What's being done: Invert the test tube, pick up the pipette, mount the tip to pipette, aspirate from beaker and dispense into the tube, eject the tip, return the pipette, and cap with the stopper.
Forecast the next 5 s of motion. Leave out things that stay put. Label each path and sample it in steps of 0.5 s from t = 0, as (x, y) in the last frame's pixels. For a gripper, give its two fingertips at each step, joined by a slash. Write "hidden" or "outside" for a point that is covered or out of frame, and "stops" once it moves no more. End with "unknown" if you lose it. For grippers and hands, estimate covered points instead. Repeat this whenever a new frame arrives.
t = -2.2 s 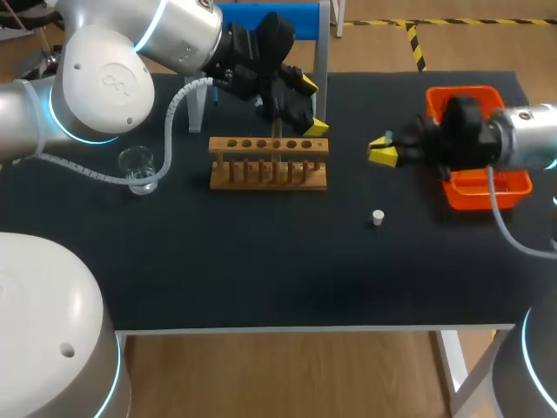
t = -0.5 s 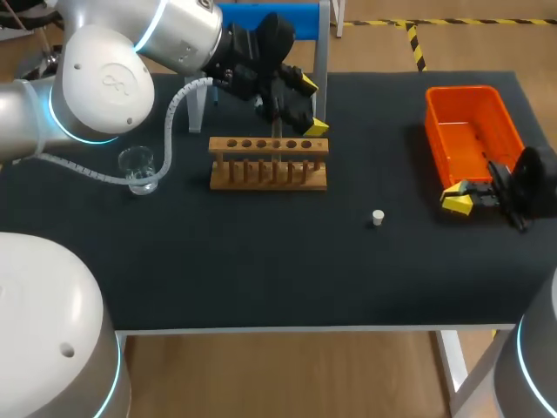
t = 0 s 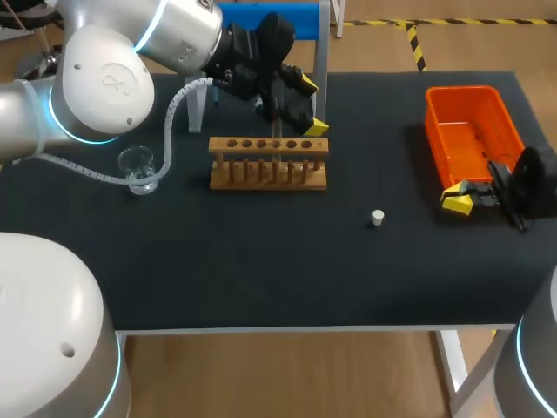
robot's left gripper: (316, 94)/(325, 128) (228, 72)/(252, 98) (196, 77)/(233, 92) (196, 78)/(238, 87) (196, 69)/(240, 76) (197, 58)/(240, 60) (192, 41)/(235, 42) (198, 35)/(230, 35) (198, 30)/(229, 30) (195, 25)/(227, 26) (200, 26)/(220, 26)

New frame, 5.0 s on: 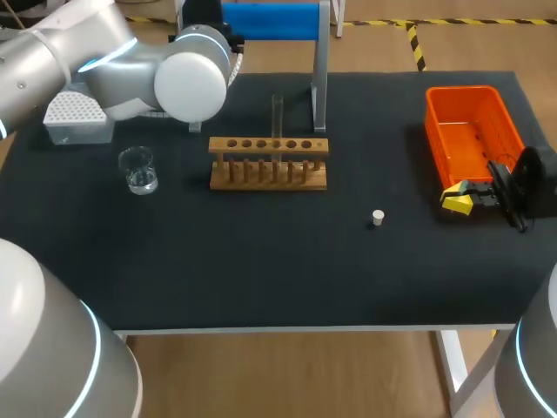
white and blue pipette: hidden hidden hidden hidden hidden hidden (191, 19) (187, 20) (197, 16) (212, 19) (230, 27)
robot's left gripper: (200, 26)/(220, 26) (199, 25)/(218, 25) (200, 25)/(218, 25) (204, 24)/(215, 24) (203, 3)/(214, 3) outside outside outside outside outside outside/(252, 6)

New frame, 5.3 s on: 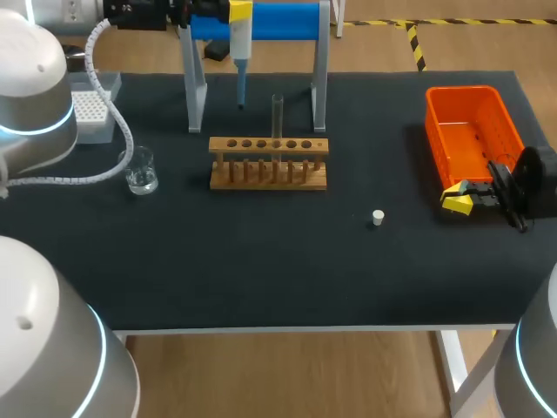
white and blue pipette: (240, 31) (250, 36) (293, 38) (318, 46) (321, 56) (322, 59) stops
robot's left gripper: outside/(252, 5) (259, 2)/(262, 9) (303, 1)/(306, 10) (332, 12)/(335, 21) (331, 26)/(333, 35) (331, 31)/(334, 39) (334, 32)/(336, 41) stops

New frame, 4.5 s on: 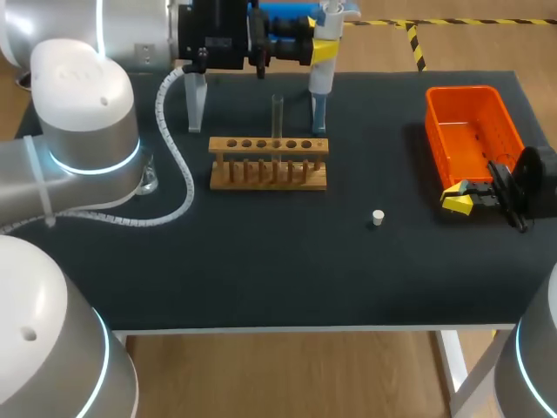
translucent blue pipette tip: (460, 193) (460, 193) (460, 193) (434, 170) (392, 160) (349, 149) (327, 147) (318, 150) (313, 149) (313, 146) (314, 144)
robot's right gripper: (440, 201)/(439, 198) (440, 201)/(439, 198) (440, 201)/(439, 198) (417, 180)/(416, 177) (361, 163)/(360, 161) (325, 157)/(324, 155) (306, 154)/(305, 152) (298, 161)/(297, 158) (294, 155)/(293, 153) (294, 156)/(293, 154) (295, 151)/(294, 149)

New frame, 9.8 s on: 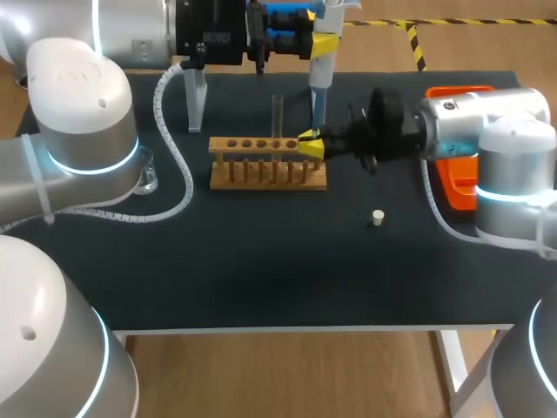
white and blue pipette: (324, 56) (323, 58) (323, 61) (323, 63) (323, 63) (323, 63) (313, 59) (243, 60) (179, 65) (138, 77) (127, 79)
translucent blue pipette tip: (314, 140) (313, 141) (313, 142) (312, 145) (312, 145) (312, 145) (304, 141) (244, 138) (189, 140) (155, 149) (146, 151)
robot's left gripper: (335, 28)/(338, 39) (335, 28)/(338, 38) (335, 31)/(338, 41) (334, 34)/(337, 45) (334, 34)/(337, 45) (334, 34)/(337, 45) (322, 31)/(325, 41) (244, 30)/(248, 40) (179, 40)/(183, 49) (138, 53)/(142, 62) (128, 54)/(132, 63)
robot's right gripper: (295, 145)/(295, 143) (295, 143)/(295, 141) (296, 142)/(294, 136) (315, 184)/(304, 151) (353, 201)/(341, 163) stops

